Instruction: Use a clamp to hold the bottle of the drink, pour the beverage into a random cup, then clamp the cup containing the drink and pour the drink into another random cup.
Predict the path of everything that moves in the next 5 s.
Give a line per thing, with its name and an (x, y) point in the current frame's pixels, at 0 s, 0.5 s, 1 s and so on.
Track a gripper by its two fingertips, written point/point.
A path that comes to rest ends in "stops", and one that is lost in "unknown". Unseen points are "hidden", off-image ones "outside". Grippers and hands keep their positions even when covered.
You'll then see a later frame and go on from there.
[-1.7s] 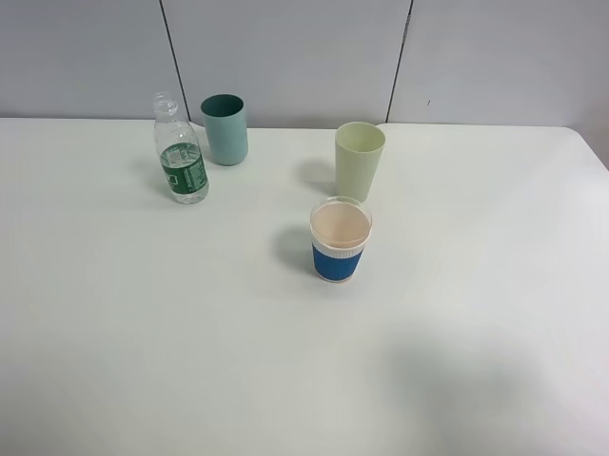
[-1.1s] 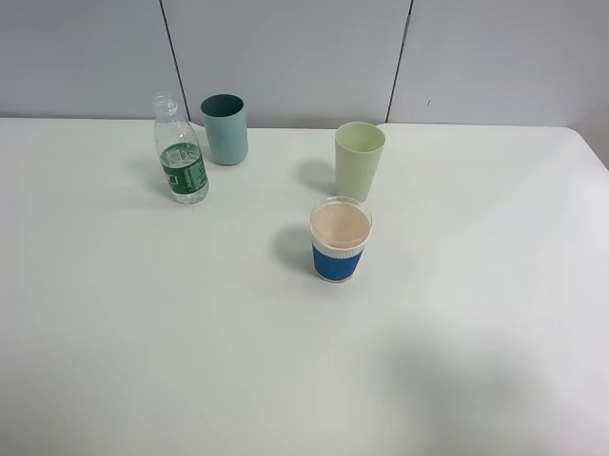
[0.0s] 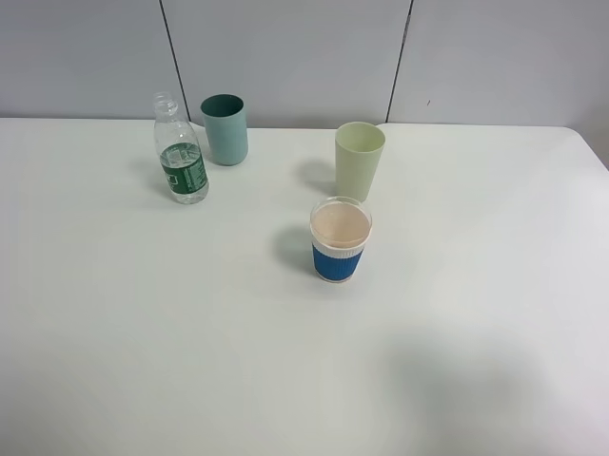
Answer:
left gripper: outside outside outside outside outside outside outside outside (99, 231)/(59, 199) (147, 230)/(102, 195) (175, 218)/(128, 184)

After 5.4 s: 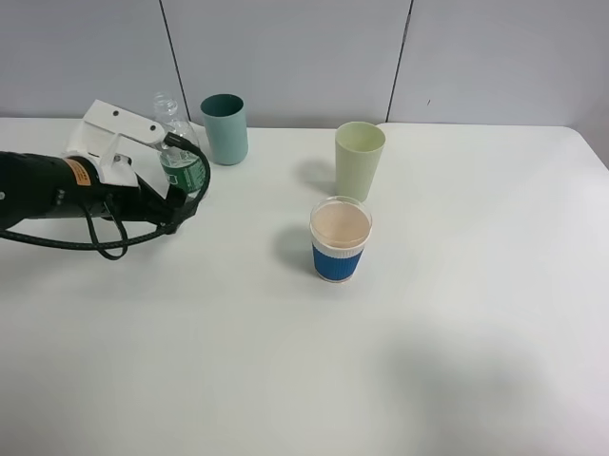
clear plastic bottle with green label: (181, 156) (181, 156) (181, 155) (182, 155) (183, 154) (185, 155) (184, 151) (168, 132) (179, 130) (204, 139) (227, 148)
left gripper: (195, 205)/(147, 176) (214, 181)/(158, 159) (219, 175)/(161, 156) (224, 169)/(163, 152) (229, 163)/(166, 148) (219, 163)/(173, 151) (208, 160)/(174, 150) (195, 144)/(159, 136) (202, 146)/(167, 133) (221, 157)/(188, 136) (238, 168)/(208, 139)

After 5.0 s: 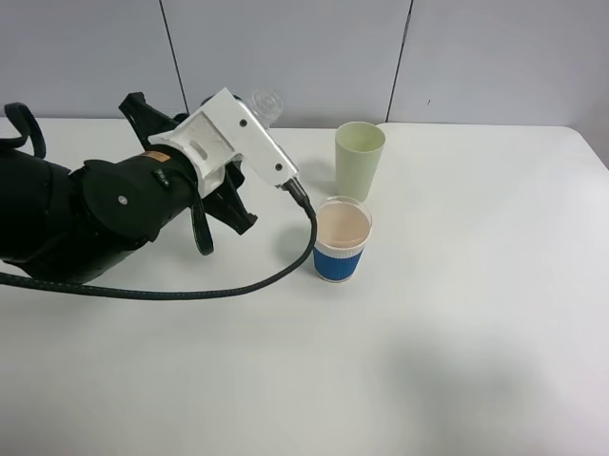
clear plastic bottle with green label: (226, 147) (234, 161) (242, 175) (254, 167) (265, 160) (262, 149) (259, 139) (255, 134) (253, 128) (255, 124) (260, 121)
left gripper: (238, 167)/(207, 139) (238, 178)/(220, 144) (238, 188)/(233, 149) (244, 181)/(248, 141) (249, 173)/(264, 133) (247, 163)/(264, 125) (244, 154)/(264, 117) (242, 148)/(264, 112) (242, 141)/(266, 108) (243, 139)/(270, 106) (245, 135)/(276, 105)

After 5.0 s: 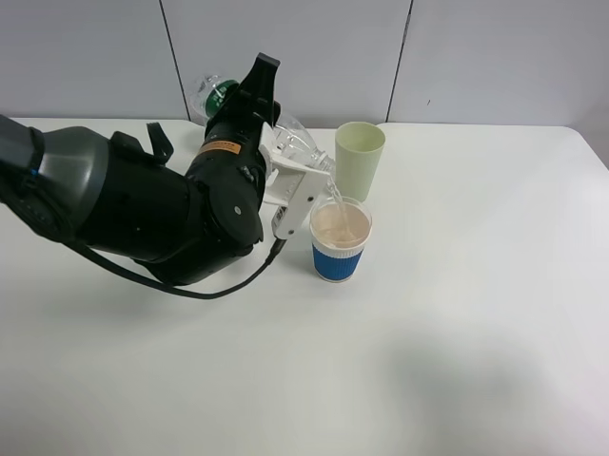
clear plastic bottle with green label: (259, 122) (269, 113) (280, 105) (293, 96) (289, 116) (276, 130) (228, 119) (181, 108) (141, 105) (139, 146) (140, 164)
left gripper: (245, 136)/(275, 105) (252, 125)/(286, 97) (259, 113)/(297, 88) (269, 100)/(310, 78) (270, 125)/(292, 92) (265, 144)/(266, 105) (232, 134)/(217, 105) (199, 123)/(169, 106) (171, 121)/(128, 113) (166, 161)/(128, 151) (169, 183)/(125, 167)

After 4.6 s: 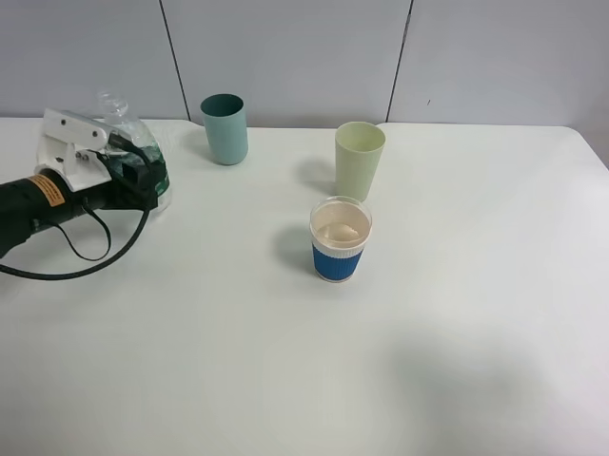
clear plastic bottle with green label: (139, 158) (140, 166) (141, 174) (143, 182) stops
left gripper: (165, 173)/(128, 162) (171, 186)/(125, 170) (177, 200)/(122, 178) (182, 213)/(119, 186) (142, 186)/(67, 162) (61, 100)/(4, 86) outside outside outside outside outside

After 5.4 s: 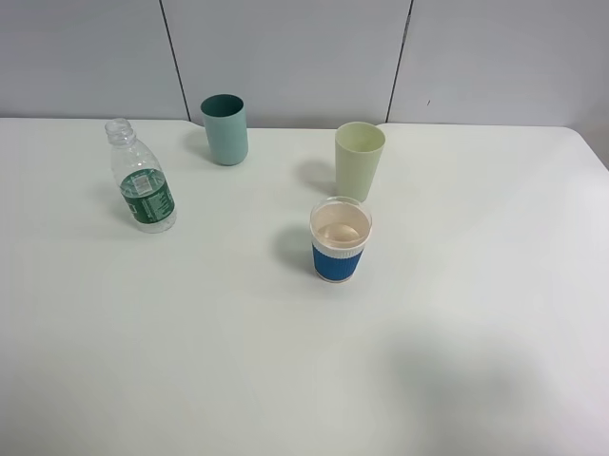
right gripper: outside outside outside outside outside outside outside outside (508, 159)/(571, 127) (415, 189)/(491, 145) (377, 226)/(445, 169)

